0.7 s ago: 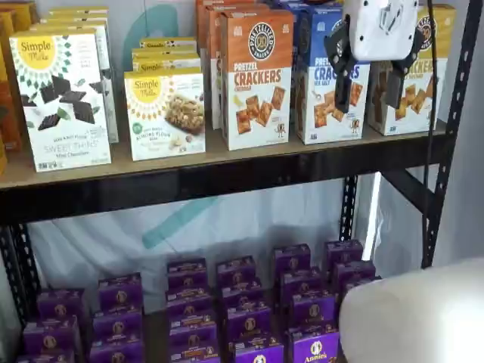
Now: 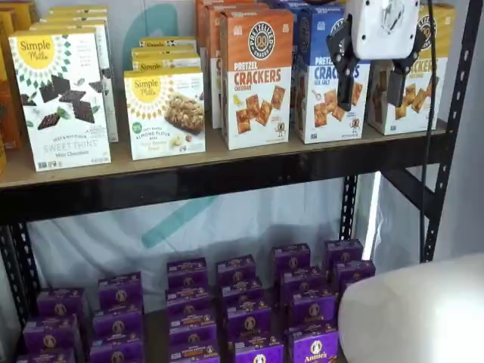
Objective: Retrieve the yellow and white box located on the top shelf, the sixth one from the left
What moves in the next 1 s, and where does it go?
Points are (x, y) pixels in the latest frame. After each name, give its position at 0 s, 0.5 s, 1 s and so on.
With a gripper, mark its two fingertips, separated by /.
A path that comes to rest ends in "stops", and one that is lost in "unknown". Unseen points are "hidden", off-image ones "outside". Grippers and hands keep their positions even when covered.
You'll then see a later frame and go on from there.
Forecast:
white gripper with black fingers: (345, 110)/(396, 106) (361, 94)/(407, 90) (374, 78)/(415, 74)

